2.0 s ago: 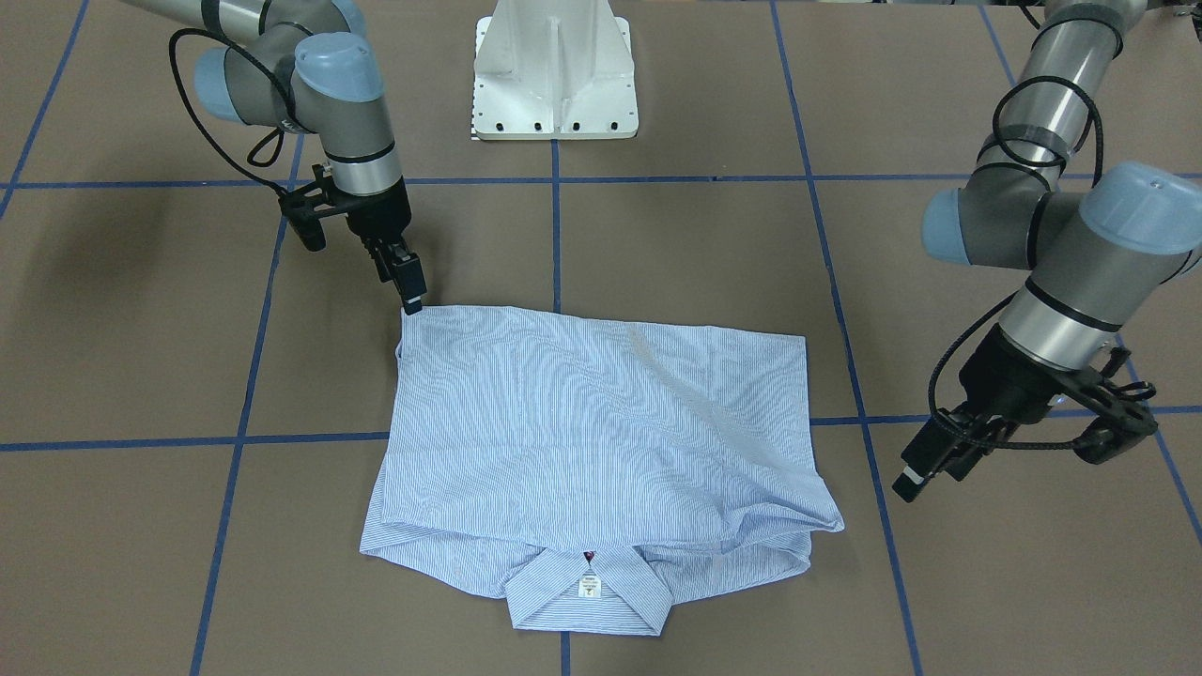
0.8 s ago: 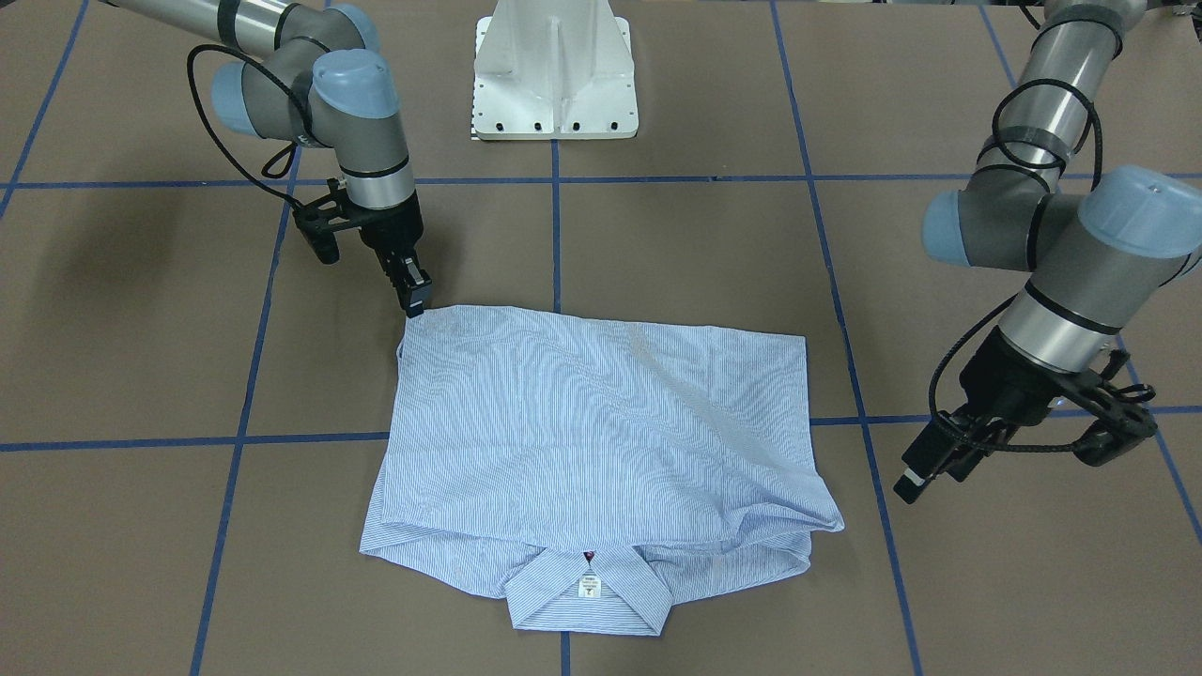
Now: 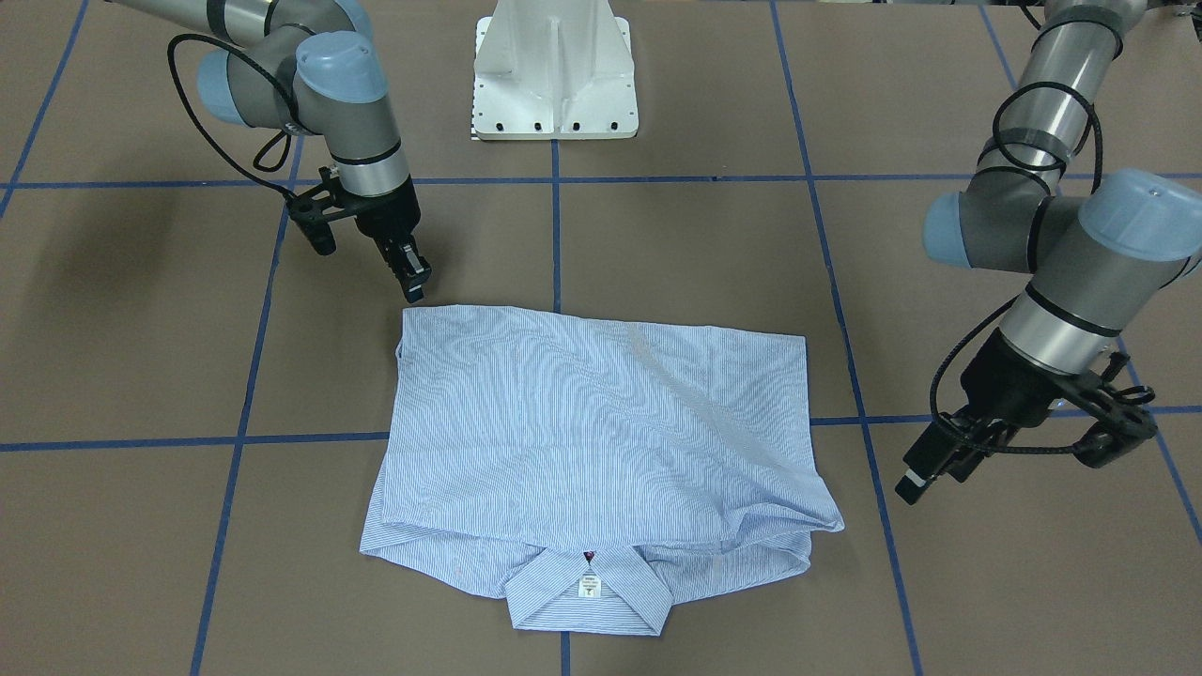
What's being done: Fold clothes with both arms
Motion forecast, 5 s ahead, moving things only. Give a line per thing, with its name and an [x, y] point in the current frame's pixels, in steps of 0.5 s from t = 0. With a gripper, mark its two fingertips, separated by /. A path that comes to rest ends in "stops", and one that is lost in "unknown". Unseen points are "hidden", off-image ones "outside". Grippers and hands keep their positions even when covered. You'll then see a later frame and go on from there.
light blue striped shirt: [595, 456] [595, 456] [595, 456] [595, 456] [595, 456] [574, 420] [546, 374] [521, 329] [507, 302] stops
robot's left gripper: [951, 479]/[904, 497] [951, 480]/[905, 498] [951, 480]/[905, 499] [951, 480]/[905, 499] [952, 479]/[905, 499] [952, 479]/[905, 499] [950, 479]/[903, 498] [907, 451]/[863, 468] [814, 314]/[775, 321] [750, 266]/[714, 275] [731, 280]/[695, 291]
robot's right gripper: [415, 301]/[415, 301] [415, 311]/[410, 305] [418, 325]/[403, 295] [419, 331]/[406, 301] [425, 333]/[415, 313] [422, 319]/[422, 318] [419, 231]/[418, 231] [424, 128]/[423, 127] [433, 102]/[406, 78] [451, 179]/[420, 148] [449, 200]/[416, 169]

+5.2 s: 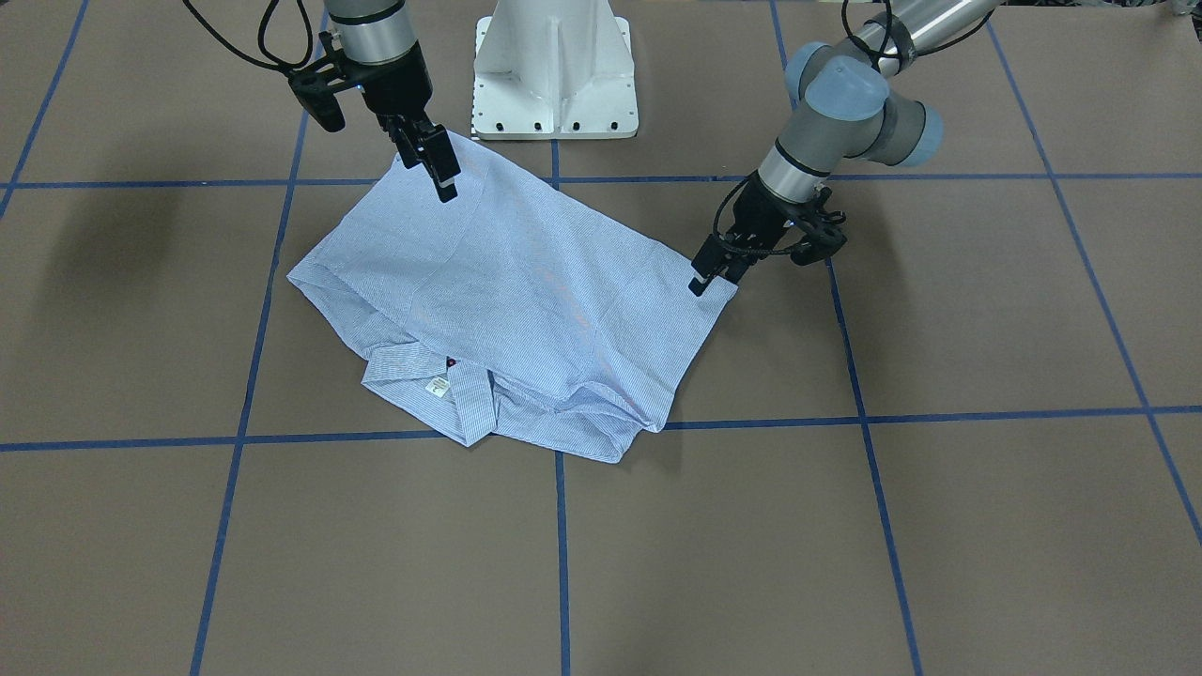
light blue striped shirt: [507, 302] [507, 302] [529, 330] [554, 361] [571, 381] stops
robot's left gripper: [729, 282]/[694, 293] [714, 291]/[702, 295] [730, 326]/[730, 326] [744, 463]/[743, 463] [748, 512]/[721, 521] [795, 438]/[739, 451] [802, 424]/[746, 437] stops
robot's right gripper: [449, 201]/[415, 170] [447, 202]/[413, 171] [447, 202]/[414, 171] [446, 203]/[413, 172] [457, 216]/[424, 185] [471, 250]/[438, 221] [481, 246]/[450, 220] [478, 238]/[459, 222] [462, 228]/[462, 228] [470, 234]/[449, 218] [478, 231]/[445, 207]

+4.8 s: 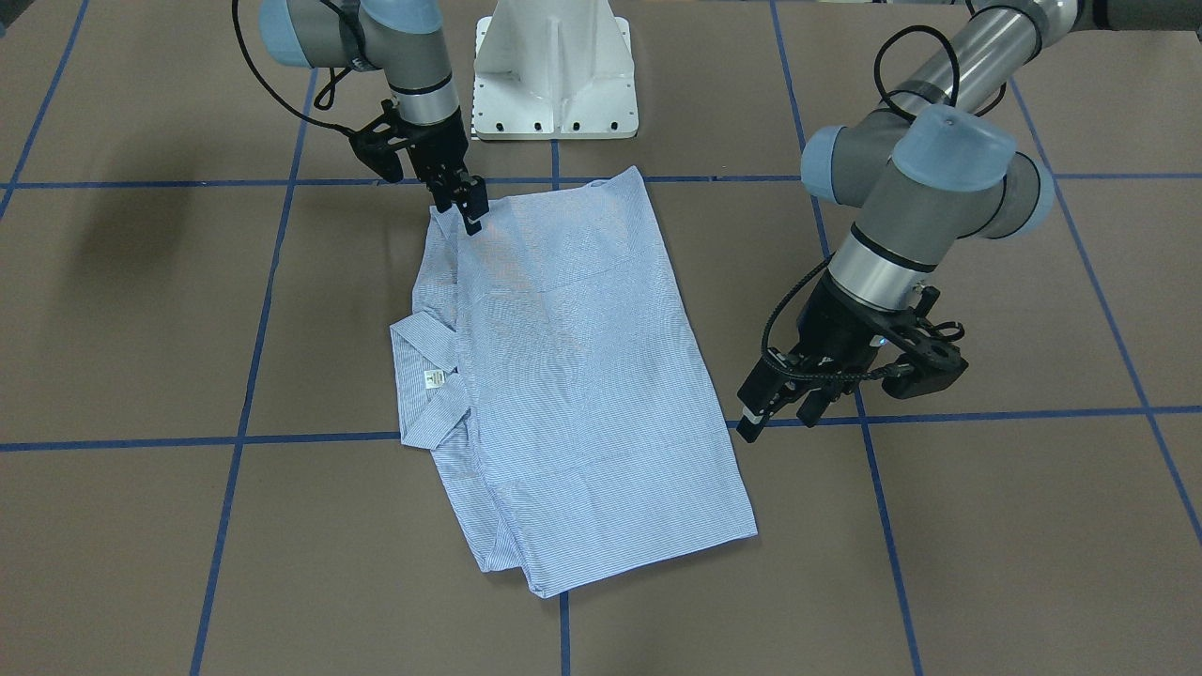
robot's left gripper: [801, 425]/[746, 438] [802, 425]/[747, 438] [803, 425]/[748, 438] [803, 425]/[748, 438] [805, 426]/[750, 439] [812, 426]/[758, 441] [832, 417]/[780, 431] stops
robot's right gripper: [476, 232]/[446, 210] [473, 229]/[455, 216] [467, 223]/[464, 221] [460, 221]/[460, 221] [447, 216]/[447, 216] [455, 211]/[446, 208] [481, 211]/[437, 199] [488, 219]/[449, 211] [483, 225]/[456, 220] stops

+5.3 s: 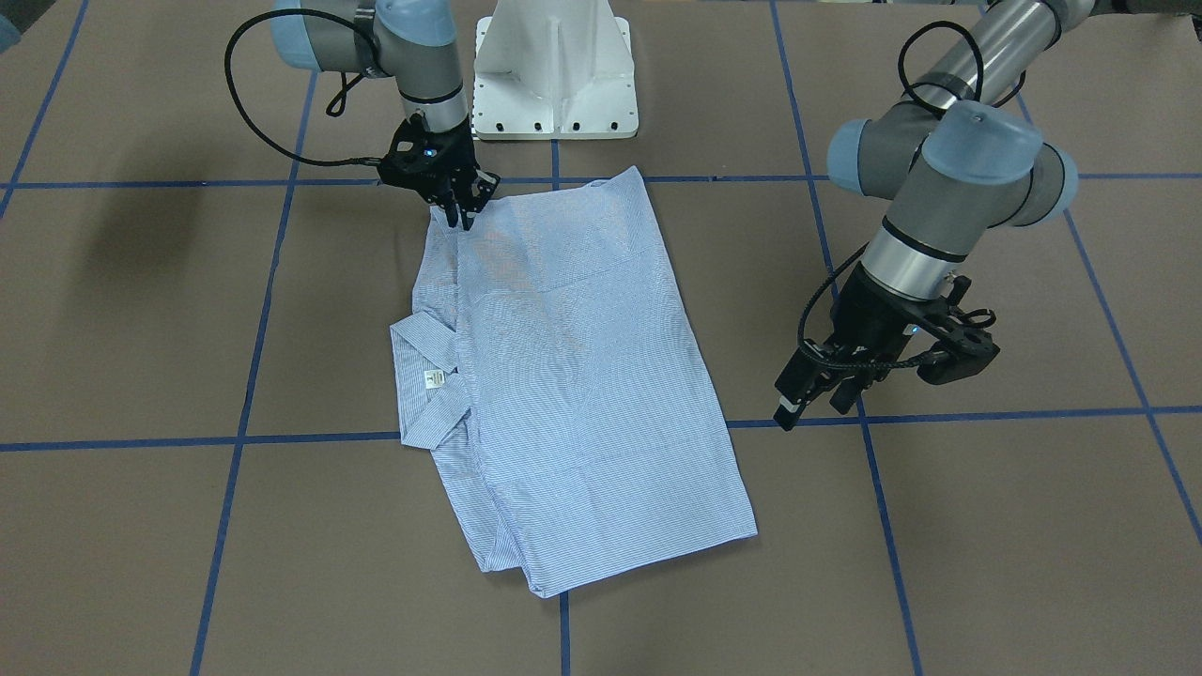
light blue striped shirt: [571, 381] [571, 381] [563, 374] [555, 366] [546, 358] stops
robot's right gripper: [470, 229]/[453, 225] [461, 226]/[461, 226] [452, 217]/[452, 217] [433, 209]/[433, 209] [407, 210]/[407, 210] [396, 212]/[395, 212] [424, 204]/[378, 191] [435, 216]/[391, 194] [423, 225]/[384, 199] [418, 229]/[380, 203] [413, 229]/[387, 211]

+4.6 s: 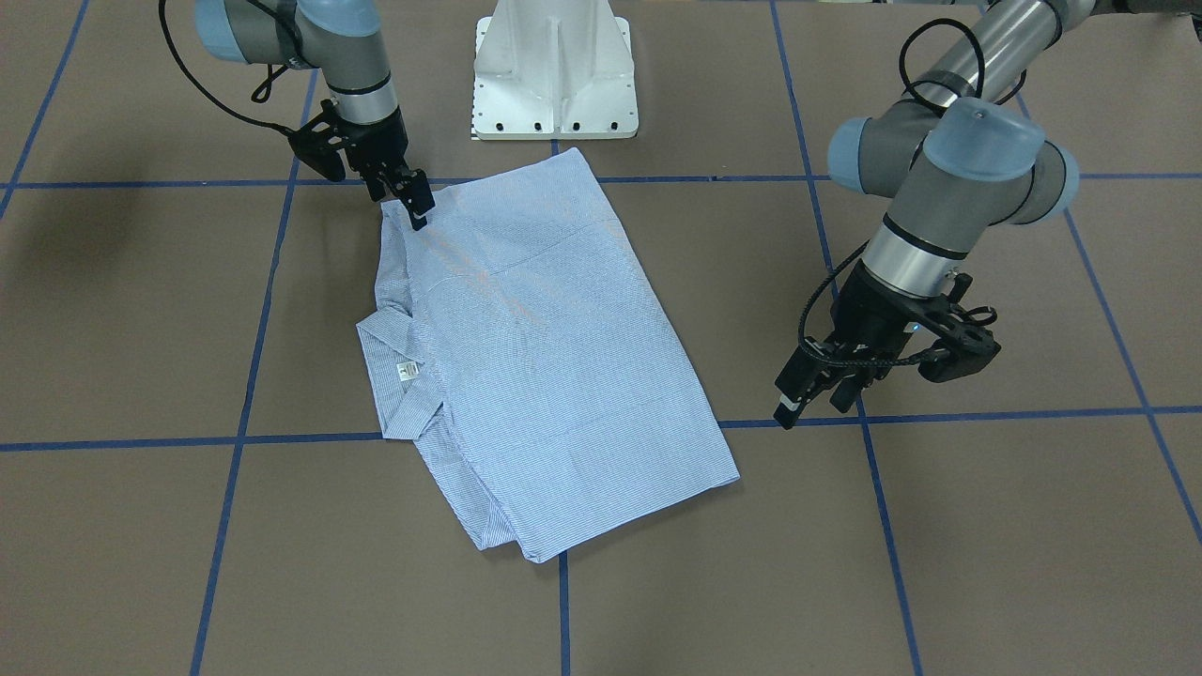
light blue striped shirt: [541, 355] [541, 354] [541, 353] [539, 339] [537, 326] stops
robot's left gripper: [834, 410]/[782, 424] [833, 410]/[781, 424] [832, 410]/[780, 424] [822, 390]/[772, 402] [754, 245]/[712, 250] [687, 171]/[649, 178] [660, 149]/[624, 154] [647, 141]/[617, 145] [645, 143]/[617, 147] [639, 147]/[619, 150] [627, 147]/[626, 147]
robot's right gripper: [417, 230]/[381, 204] [413, 228]/[389, 211] [406, 215]/[405, 214] [419, 189]/[418, 188] [453, 156]/[452, 155] stops

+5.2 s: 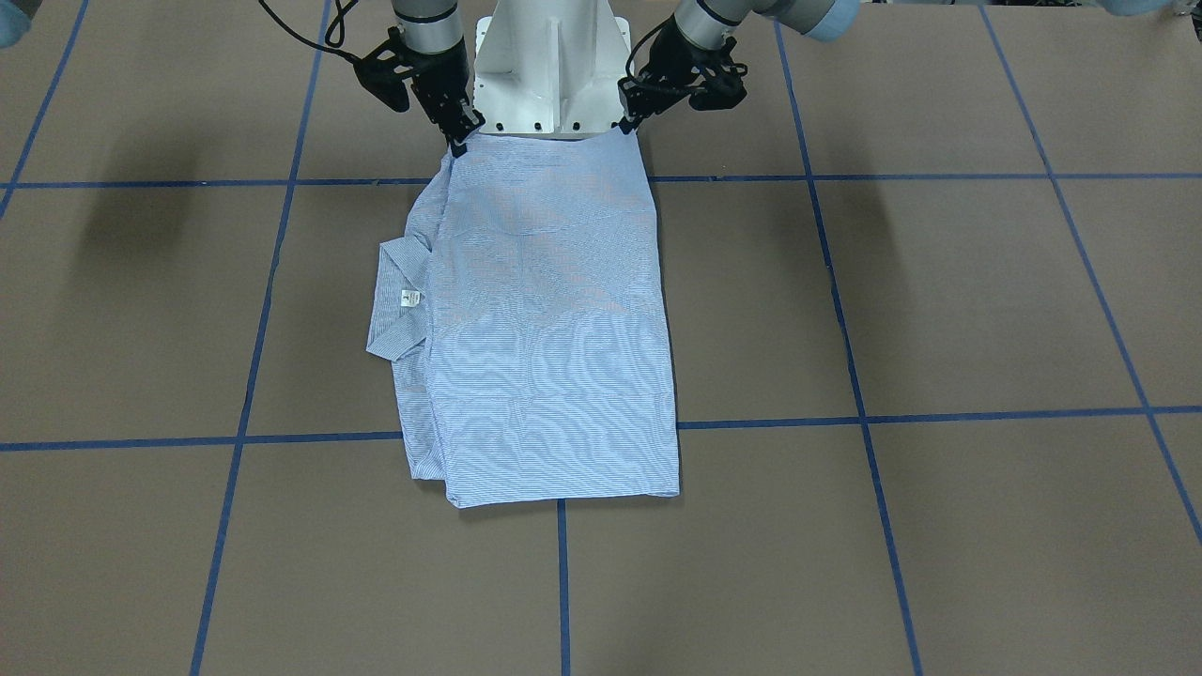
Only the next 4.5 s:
light blue striped shirt: [537, 319] [536, 342] [536, 364] [535, 391] [535, 425] [535, 445] [534, 451] stops
robot's left gripper: [623, 132]/[623, 133] [622, 136]/[621, 136] [625, 235]/[624, 235] [658, 358]/[657, 359] [657, 441]/[656, 441] [645, 476]/[645, 477] [669, 497]/[655, 504] [724, 505]/[681, 524] [864, 467]/[815, 467] [1089, 433]/[1030, 415]
robot's right gripper: [459, 156]/[457, 155] [449, 179]/[448, 178] [432, 248]/[431, 247] [428, 332]/[426, 331] [426, 394]/[425, 392] [419, 428]/[418, 427] [430, 466]/[408, 446] [417, 495]/[361, 449] [332, 478]/[267, 445] [157, 442]/[81, 427]

